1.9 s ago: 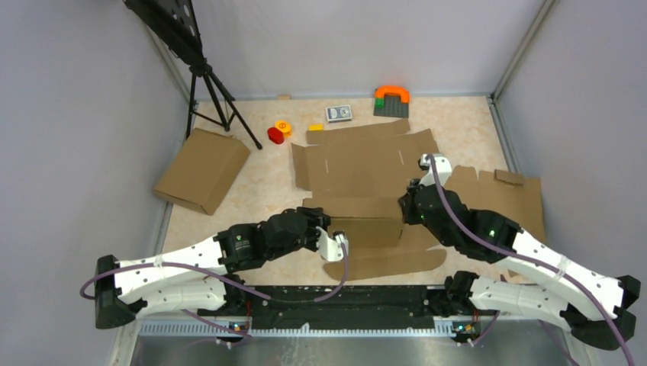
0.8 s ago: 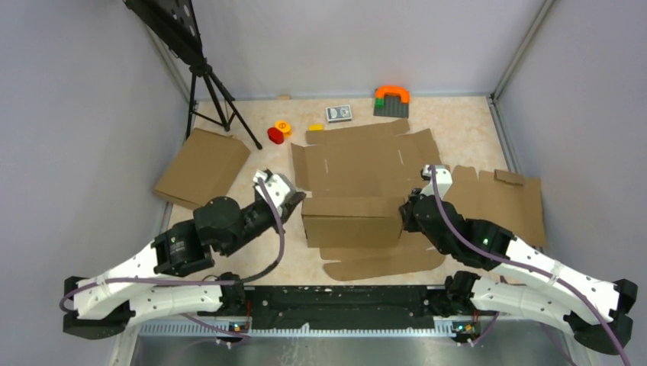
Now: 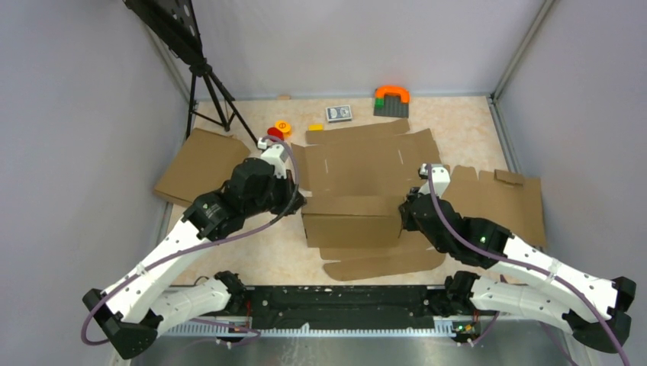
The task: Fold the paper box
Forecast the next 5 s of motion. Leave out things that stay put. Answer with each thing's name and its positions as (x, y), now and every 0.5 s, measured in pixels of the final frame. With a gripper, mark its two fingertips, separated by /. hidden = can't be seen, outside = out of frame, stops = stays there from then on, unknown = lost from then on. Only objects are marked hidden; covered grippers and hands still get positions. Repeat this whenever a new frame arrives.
brown cardboard box: (353, 221) (353, 221) (353, 220) (352, 220) (352, 220) (353, 219) (352, 219) (352, 219) (350, 210) (348, 192) (346, 175)
robot's left gripper: (305, 200)/(305, 200) (307, 206)/(307, 206) (302, 208)/(302, 208) (303, 208)/(303, 208) (306, 209)/(306, 209) (306, 211)/(306, 211) (299, 213)/(299, 213) (296, 220)/(296, 220) (284, 206)/(307, 204) (300, 211)/(313, 208) (302, 200)/(308, 199)
robot's right gripper: (400, 206)/(400, 206) (400, 206)/(400, 206) (400, 205)/(400, 205) (400, 206)/(400, 206) (400, 206)/(400, 206) (400, 206)/(400, 206) (400, 206)/(400, 206) (400, 206)/(400, 206) (398, 194)/(425, 194) (389, 206)/(403, 208) (389, 198)/(397, 199)

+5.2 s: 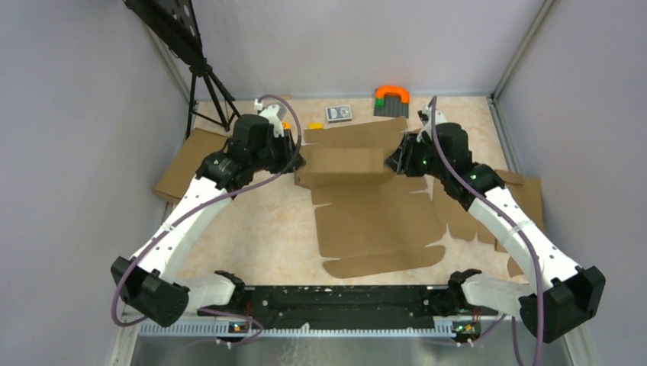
brown cardboard box: (345, 167) (349, 200) (349, 200) (350, 200) (351, 199) (351, 196) (343, 190) (284, 172) (226, 154) (199, 162) (191, 165)
robot's left gripper: (299, 162)/(305, 161) (289, 208)/(313, 210) (292, 202)/(315, 197) (299, 217)/(317, 206) (305, 220)/(319, 208) (316, 216)/(321, 205) (317, 210)/(320, 201) (270, 180)/(274, 170) (216, 185)/(214, 171) (198, 192)/(193, 179) (191, 193)/(185, 180)
robot's right gripper: (386, 161)/(394, 161) (384, 212)/(407, 210) (379, 196)/(402, 199) (383, 208)/(397, 213) (389, 207)/(394, 210) (390, 207)/(394, 209) (392, 206)/(399, 211) (398, 195)/(409, 199) (396, 198)/(406, 202) (391, 203)/(400, 206) (388, 204)/(398, 206)

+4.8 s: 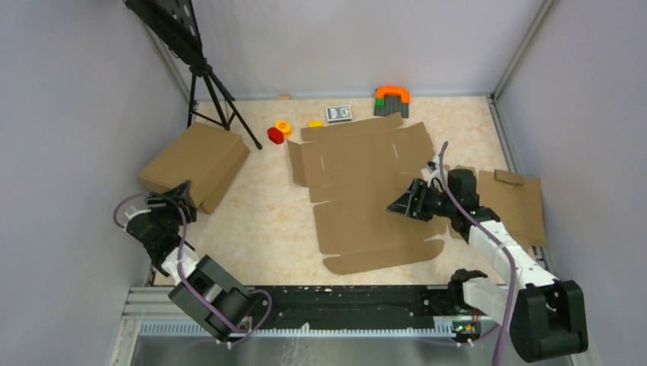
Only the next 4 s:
robot's left gripper: (194, 195)/(187, 182) (190, 191)/(182, 178) (194, 187)/(187, 174) (187, 195)/(180, 172) (182, 219)/(176, 190) (220, 184)/(236, 163) (242, 178)/(269, 173) (213, 181)/(240, 173) (219, 182)/(245, 175)
robot's right gripper: (388, 207)/(398, 210) (388, 201)/(398, 203) (388, 201)/(398, 203) (388, 201)/(398, 203) (387, 201)/(397, 203) (387, 194)/(399, 197) (410, 171)/(430, 172) (427, 174)/(448, 177) (431, 172)/(451, 173)

